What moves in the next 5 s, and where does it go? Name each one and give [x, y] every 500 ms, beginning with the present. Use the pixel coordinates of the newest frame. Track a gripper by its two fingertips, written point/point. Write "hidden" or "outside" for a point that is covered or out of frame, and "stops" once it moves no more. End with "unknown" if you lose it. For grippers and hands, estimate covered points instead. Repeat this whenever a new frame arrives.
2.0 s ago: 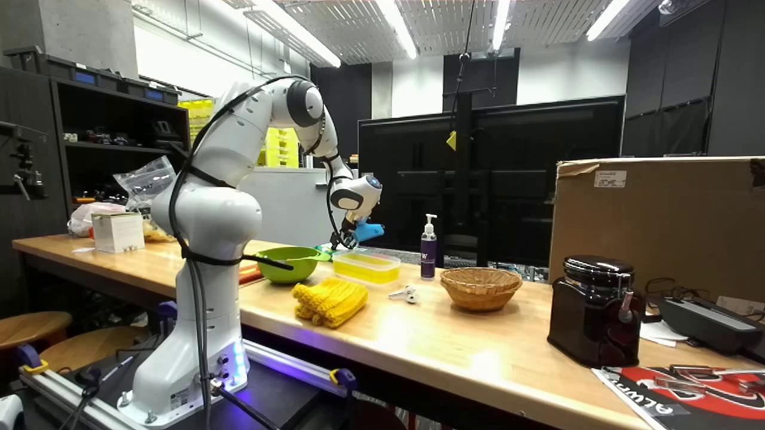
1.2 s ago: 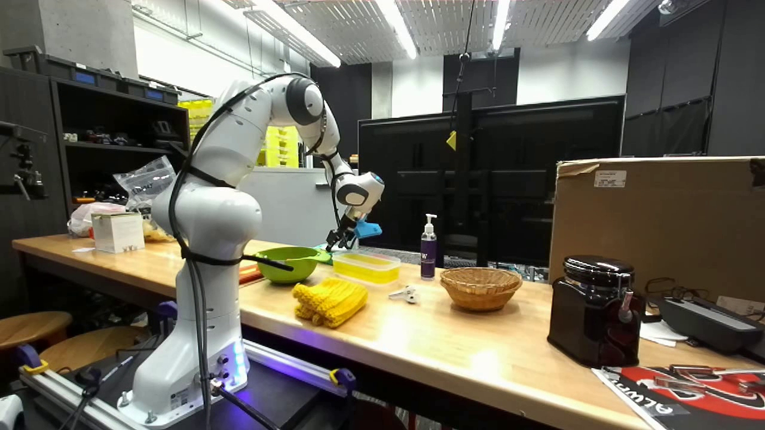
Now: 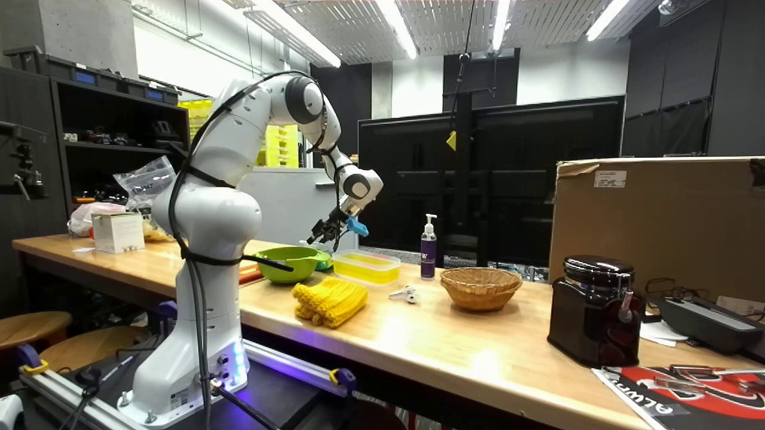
gripper: [318, 246]/[309, 243] [314, 243]/[306, 239] [313, 235]/[307, 228] [321, 230]/[315, 220] [333, 224]/[324, 216] [341, 222]/[330, 218] [338, 226]/[322, 224] [330, 239]/[311, 237] [327, 246]/[308, 245] stops

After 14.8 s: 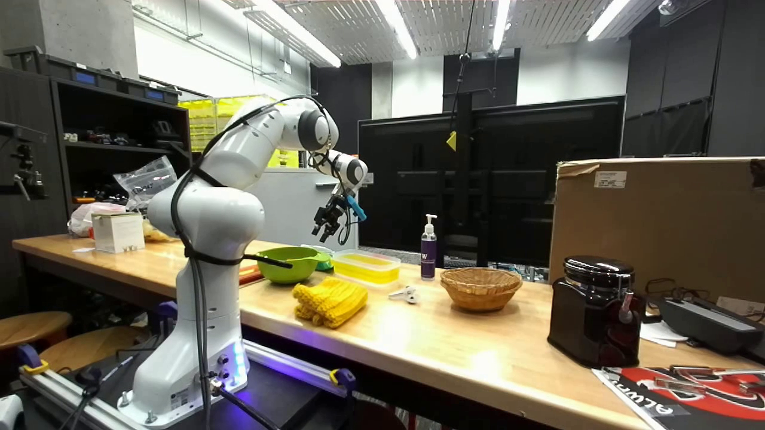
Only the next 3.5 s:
gripper: [321, 241]/[314, 234] [326, 238]/[316, 228] [332, 232]/[321, 225] [340, 224]/[324, 221] [341, 224]/[320, 220] [324, 238]/[299, 233] [308, 246]/[281, 241] [296, 248]/[268, 243]

